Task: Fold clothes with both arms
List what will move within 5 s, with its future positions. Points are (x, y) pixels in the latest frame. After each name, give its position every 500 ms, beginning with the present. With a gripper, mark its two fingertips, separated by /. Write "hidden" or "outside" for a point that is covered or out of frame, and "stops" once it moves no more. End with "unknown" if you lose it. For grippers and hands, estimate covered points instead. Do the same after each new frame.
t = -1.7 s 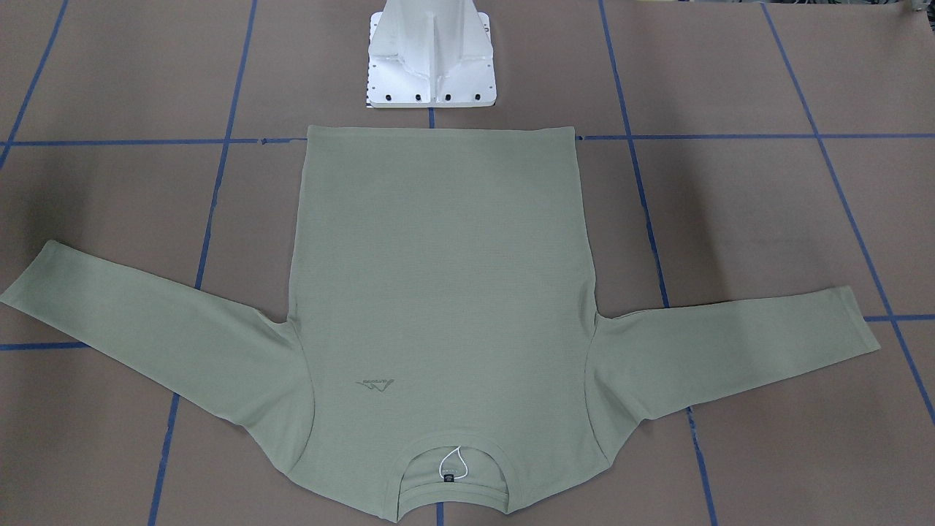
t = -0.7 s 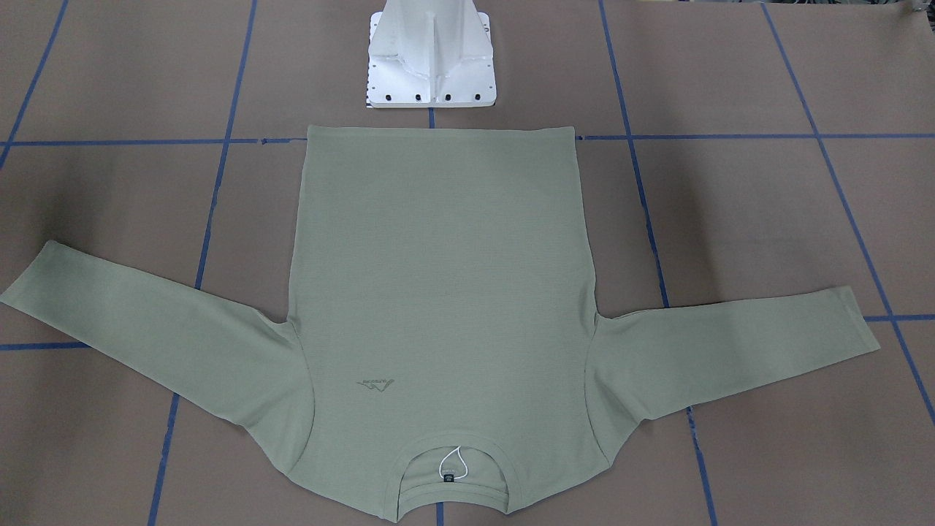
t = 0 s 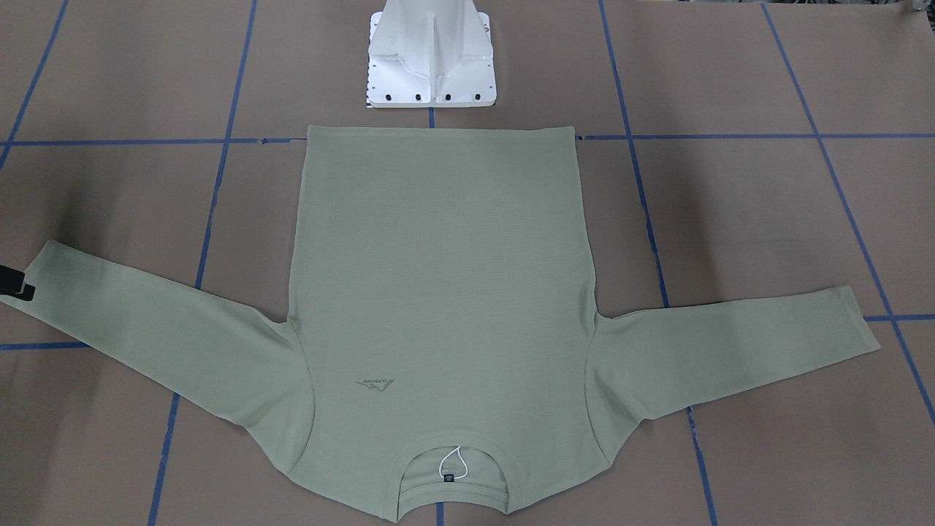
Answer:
green long-sleeved shirt: (440, 324) (440, 324) (440, 324) (440, 324) (440, 324) (440, 324) (441, 324) (450, 324) (467, 324) (480, 324) (488, 323)
robot's right gripper: (30, 294)/outside (21, 290)/outside (25, 292)/outside (34, 296)/(5, 291) (33, 297)/(12, 294) (25, 294)/(22, 294) (38, 291)/(36, 291) (128, 303)/(127, 303) (288, 322)/(286, 321) (495, 306)/(492, 305) (563, 285)/(560, 285)

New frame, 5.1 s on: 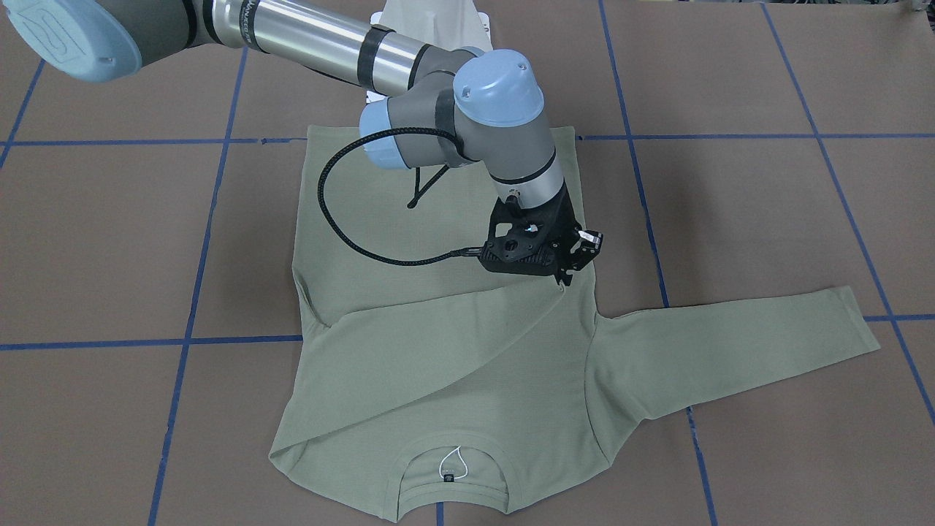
robot's left gripper: outside outside outside outside outside outside/(891, 305) (921, 332)/(868, 321) (893, 335)/(847, 327) (880, 333)/(842, 326) (877, 329)/(842, 324) (866, 324)/(835, 318)
robot's right gripper: (567, 283)/(564, 283) (581, 290)/(578, 290) (585, 301)/(580, 301) (616, 303)/(570, 299) (549, 312)/(491, 301) (390, 321)/(340, 305) (346, 314)/(297, 300) stops

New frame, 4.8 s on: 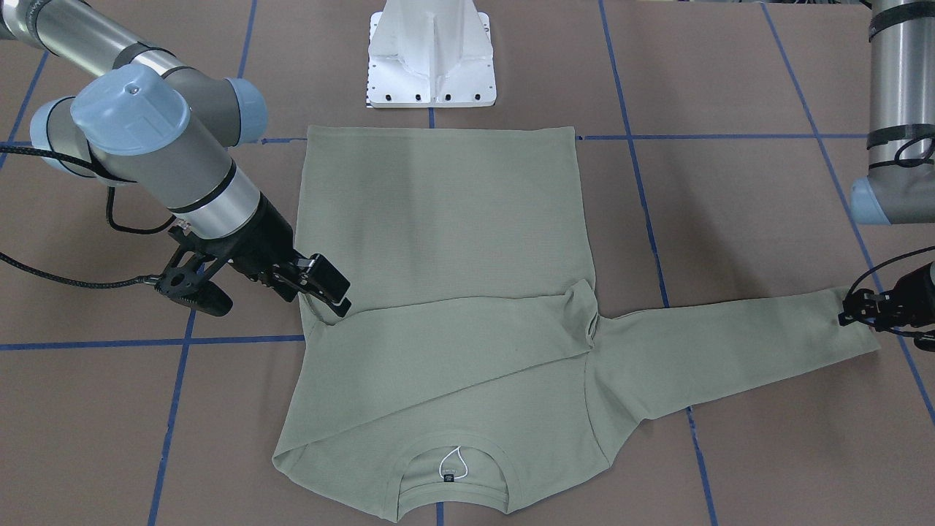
green long-sleeved shirt: (489, 323) (489, 323) (489, 323) (485, 323) (476, 323) (467, 323) (458, 322) (450, 322) stops
robot's left gripper: (869, 324)/(837, 318) (865, 323)/(836, 318) (863, 322)/(839, 318) (846, 324)/(845, 324) (807, 319)/(806, 319) (684, 298)/(682, 298) (501, 301)/(499, 301) (375, 319)/(373, 319) (356, 324)/(354, 324) (347, 319)/(329, 317) (376, 314)/(332, 307)
robot's right gripper: (344, 310)/(296, 297) (345, 306)/(297, 294) (345, 303)/(297, 291) (344, 296)/(296, 285) (297, 299)/(251, 286) (202, 314)/(156, 302) (163, 296)/(119, 285) (158, 290)/(115, 280) (157, 291)/(113, 280) (156, 293)/(113, 282) (189, 280)/(145, 271)

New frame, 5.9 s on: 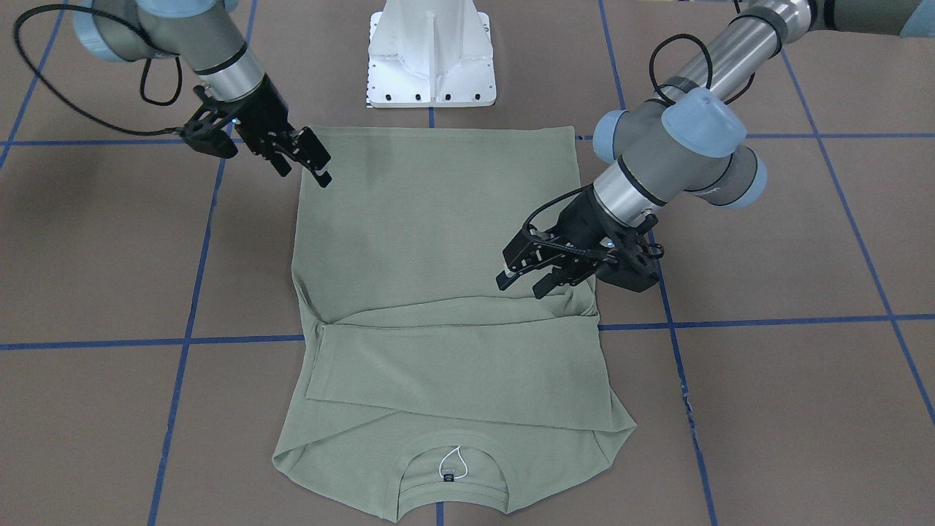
robot's left gripper: (544, 293)/(511, 284) (550, 290)/(517, 280) (550, 290)/(517, 281) (551, 290)/(518, 281) (551, 290)/(518, 281) (552, 289)/(519, 280) (555, 286)/(523, 277) (594, 240)/(565, 233) (628, 190)/(600, 193) (599, 143)/(573, 150) (591, 136)/(566, 144)
robot's right gripper: (338, 169)/(303, 159) (340, 148)/(310, 133) (333, 145)/(307, 130) (325, 145)/(302, 132) (325, 143)/(303, 130) (327, 138)/(307, 127) (319, 132)/(318, 131) (322, 122)/(321, 121) stops

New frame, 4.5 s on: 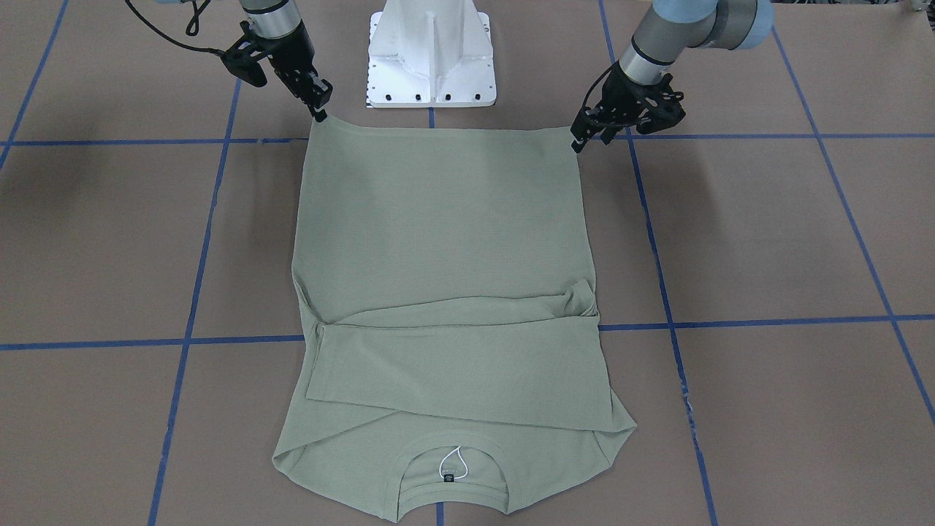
green long-sleeved shirt: (449, 321) (449, 321) (449, 321) (449, 321) (448, 319) (447, 316) (445, 304) (443, 291) (442, 290) (447, 316) (451, 342)
robot's left gripper: (598, 142)/(572, 149) (590, 136)/(565, 143) (580, 131)/(561, 137) (572, 130)/(557, 134) (564, 130)/(564, 130) (551, 98)/(550, 98) (540, 50)/(540, 50) (548, 50)/(547, 50) (576, 114)/(575, 114) (607, 215)/(606, 215) (626, 291)/(625, 291)
robot's right gripper: (322, 121)/(321, 121) (323, 120)/(321, 119) (323, 119)/(322, 119) (324, 118)/(322, 118) (324, 119)/(322, 118) (315, 106)/(314, 105) (302, 78)/(301, 77) (285, 86)/(284, 85) (259, 135)/(257, 135) (270, 207)/(269, 206) (270, 270)/(268, 269)

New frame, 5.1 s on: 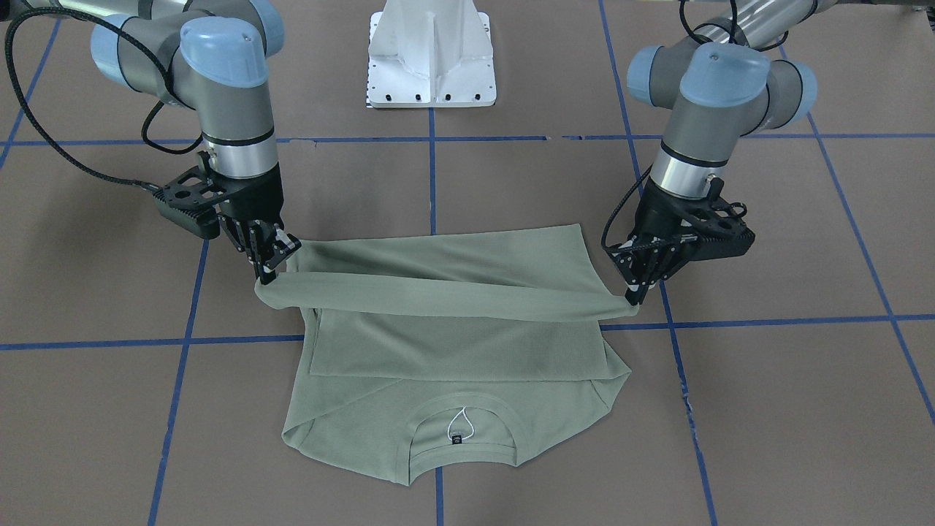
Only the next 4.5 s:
robot's left gripper: (632, 301)/(631, 301) (642, 346)/(641, 346) (644, 383)/(644, 383) (645, 395)/(645, 395) (643, 396)/(641, 396) (654, 394)/(627, 399) stops
robot's right gripper: (268, 280)/(267, 279) (277, 326)/(275, 324) (276, 365)/(274, 364) (278, 381)/(276, 380) (278, 389)/(276, 388) (289, 388)/(280, 382) (293, 330)/(272, 318) (303, 268)/(281, 252) (313, 272)/(292, 257) (320, 281)/(306, 273)

